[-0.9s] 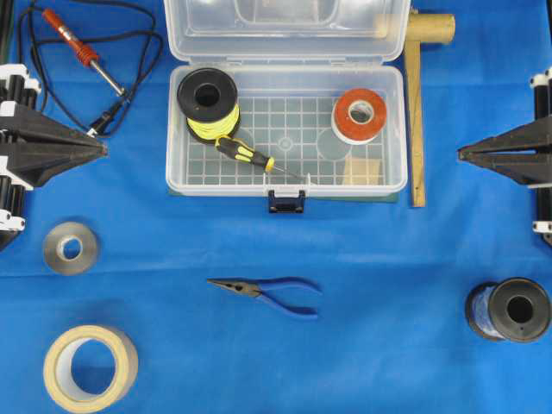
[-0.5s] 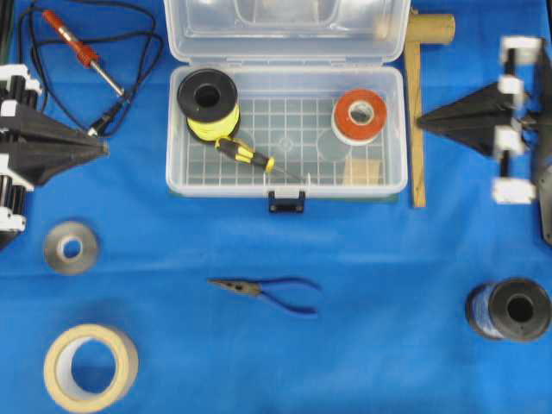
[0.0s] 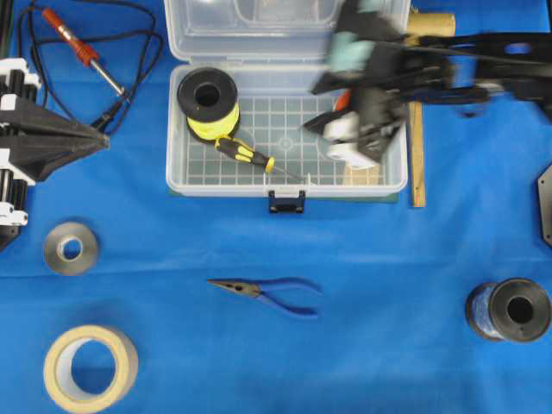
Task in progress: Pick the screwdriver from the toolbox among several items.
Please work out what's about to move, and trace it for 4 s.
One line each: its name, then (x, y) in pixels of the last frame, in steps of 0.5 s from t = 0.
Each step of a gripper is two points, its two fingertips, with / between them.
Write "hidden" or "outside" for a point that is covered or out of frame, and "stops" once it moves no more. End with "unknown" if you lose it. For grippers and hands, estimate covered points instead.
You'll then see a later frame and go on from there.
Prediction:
yellow and black screwdriver: (260, 159) (260, 159) (272, 144) (285, 129) (282, 225) (277, 242) (277, 247) (282, 270) (282, 270)
robot's left gripper: (100, 141)/(99, 147) (101, 141)/(100, 147) (100, 141)/(100, 146) (97, 140)/(97, 145) (94, 136)/(94, 142) (93, 136)/(93, 141) (90, 134)/(90, 140) (84, 133)/(83, 138) (85, 134)/(85, 140)
robot's right gripper: (302, 135)/(318, 92) (255, 164)/(276, 121) (256, 159)/(264, 143) (261, 142)/(270, 124) (260, 244)/(266, 222) (250, 260)/(256, 242) (251, 262)/(258, 241) (259, 256)/(273, 201) (388, 229)/(387, 162)

